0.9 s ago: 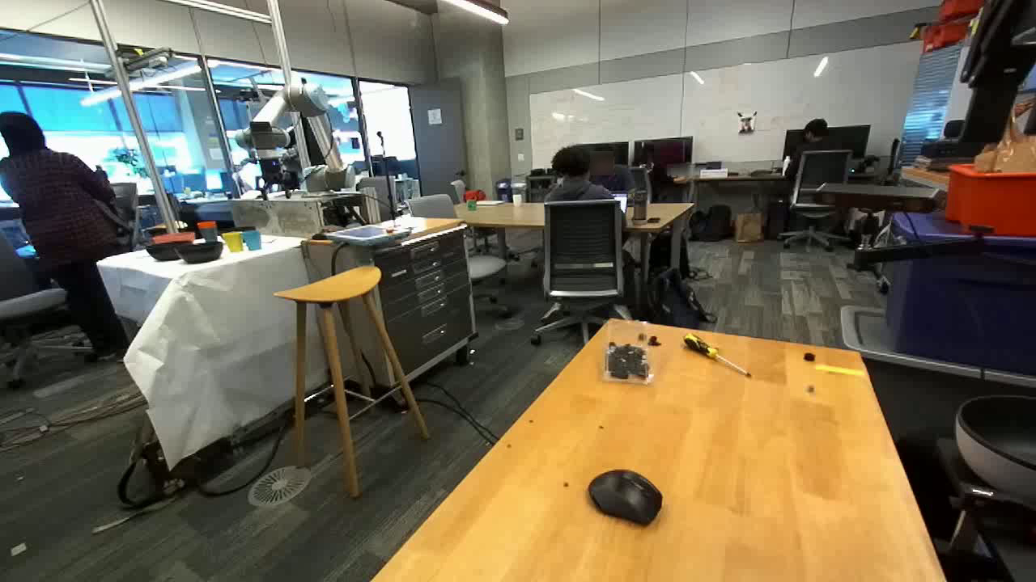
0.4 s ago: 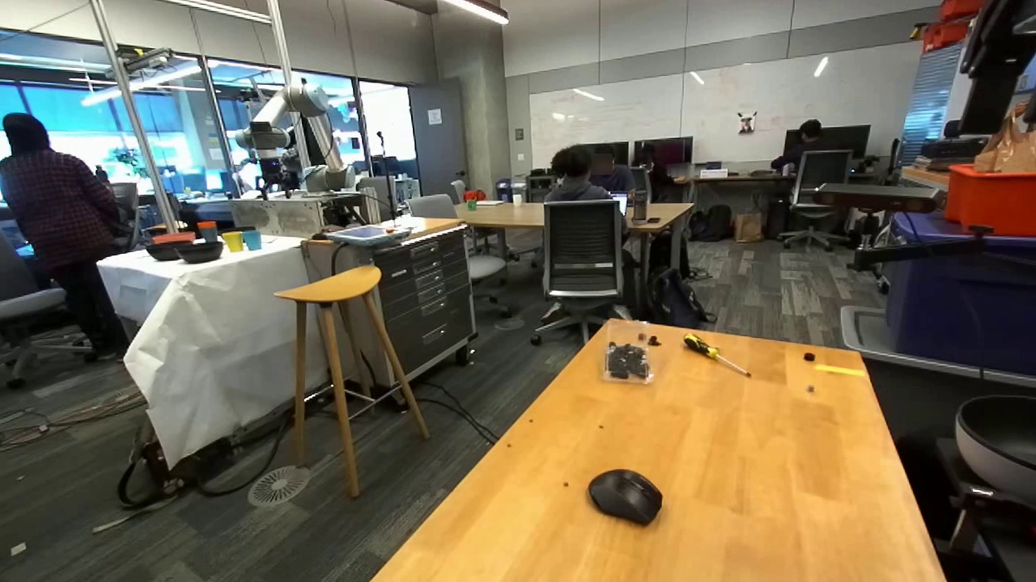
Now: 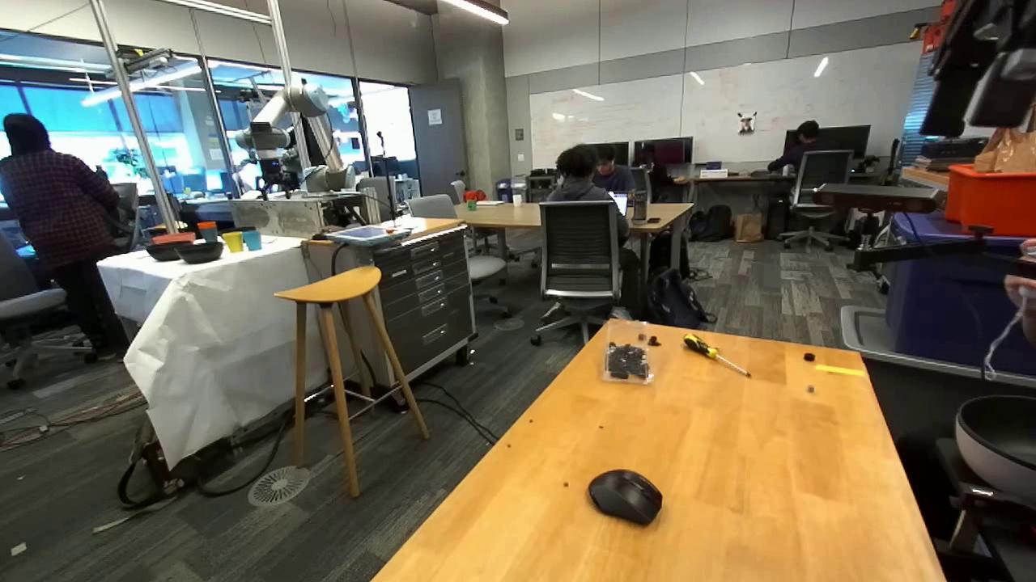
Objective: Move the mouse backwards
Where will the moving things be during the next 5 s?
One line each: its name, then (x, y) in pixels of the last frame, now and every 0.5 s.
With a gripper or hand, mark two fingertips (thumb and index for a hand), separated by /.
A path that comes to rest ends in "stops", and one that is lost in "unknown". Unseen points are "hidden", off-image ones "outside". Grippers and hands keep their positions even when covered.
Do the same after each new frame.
human hand: (1025, 246)/(1007, 280) (952, 239)/(927, 271) (906, 265)/(890, 288) (913, 295)/(898, 299) (937, 325)/(913, 330) (935, 357)/(909, 363) (933, 382)/(905, 388) (932, 394)/(903, 399) (930, 407)/(900, 411) (928, 418)/(898, 421) (924, 426)/(896, 429)
gripper: (933, 134)/(983, 129) (744, 128)/(737, 128) (660, 172)/(651, 174) (641, 230)/(640, 231) (654, 285)/(654, 286) (690, 339)/(689, 340) (712, 378)/(712, 379) (711, 423)/(711, 424) (711, 460)/(711, 461) (703, 465)/(703, 466) (679, 483)/(679, 484)

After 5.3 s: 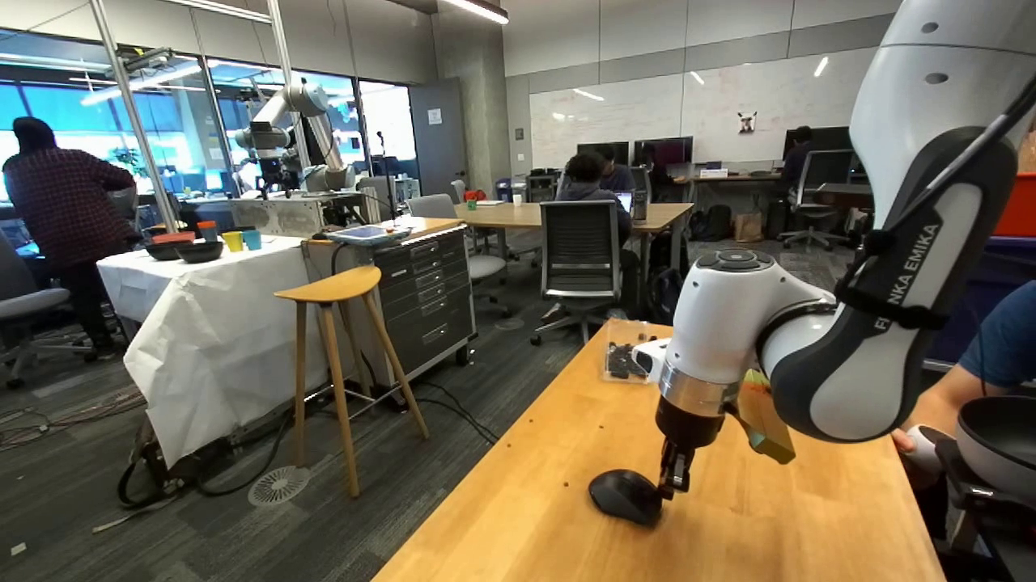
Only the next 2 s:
human hand: (923, 430)/(895, 433) (949, 406)/(919, 409) (949, 382)/(918, 386) (965, 319)/(937, 323) (989, 283)/(962, 288)
gripper: (664, 494)/(664, 495) (648, 496)/(648, 497) (650, 485)/(650, 487) (660, 419)/(660, 420) (677, 345)/(677, 346)

